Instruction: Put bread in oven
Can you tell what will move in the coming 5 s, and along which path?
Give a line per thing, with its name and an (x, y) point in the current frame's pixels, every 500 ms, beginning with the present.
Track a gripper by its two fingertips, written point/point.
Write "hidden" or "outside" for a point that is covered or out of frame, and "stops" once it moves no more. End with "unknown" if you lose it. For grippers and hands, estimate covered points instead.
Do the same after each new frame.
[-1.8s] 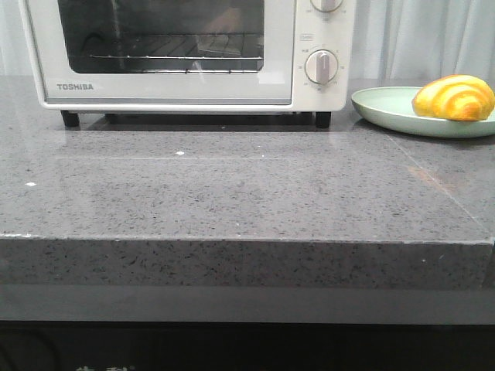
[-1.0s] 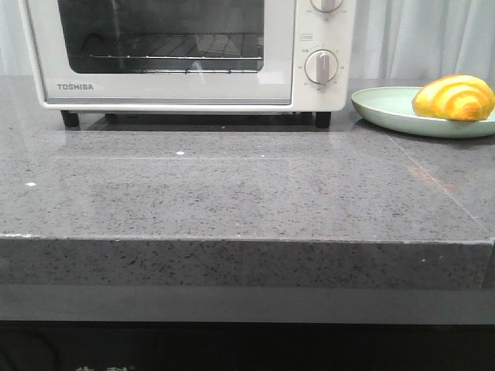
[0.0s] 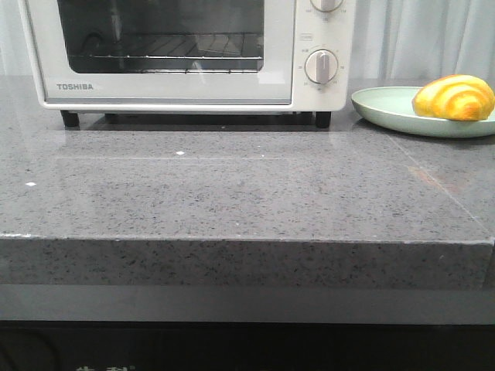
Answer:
oven door with glass window: (163, 48) (163, 48) (163, 48) (163, 48) (160, 68) (153, 101) (152, 125) (153, 133) stops
robot's right gripper: outside outside outside outside outside outside outside outside outside (493, 10)/outside (457, 40)/outside

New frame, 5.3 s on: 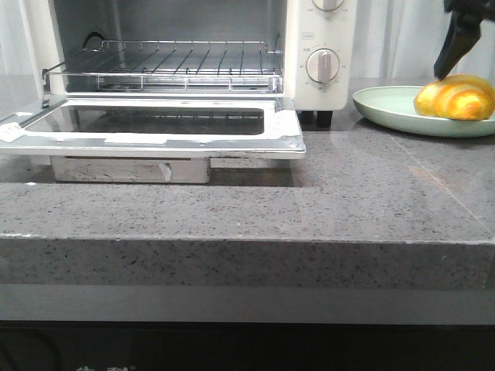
golden croissant: (455, 99) (462, 95) (468, 81) hidden (305, 2) (221, 16) (186, 25) (185, 25) (177, 32) (191, 48) (196, 51)
robot's right gripper: (444, 68)/outside (434, 94)/(480, 108) (444, 76)/(477, 87) outside outside (192, 3)/(228, 25) (162, 21)/(195, 41) (164, 6)/(204, 31) (161, 9)/(205, 35) outside outside

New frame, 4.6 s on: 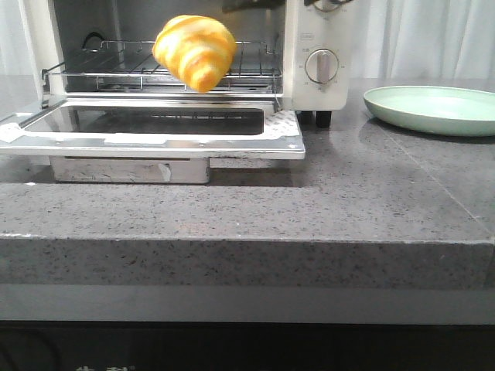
robot's right gripper: outside/(218, 4) outside outside outside outside outside outside outside outside outside outside

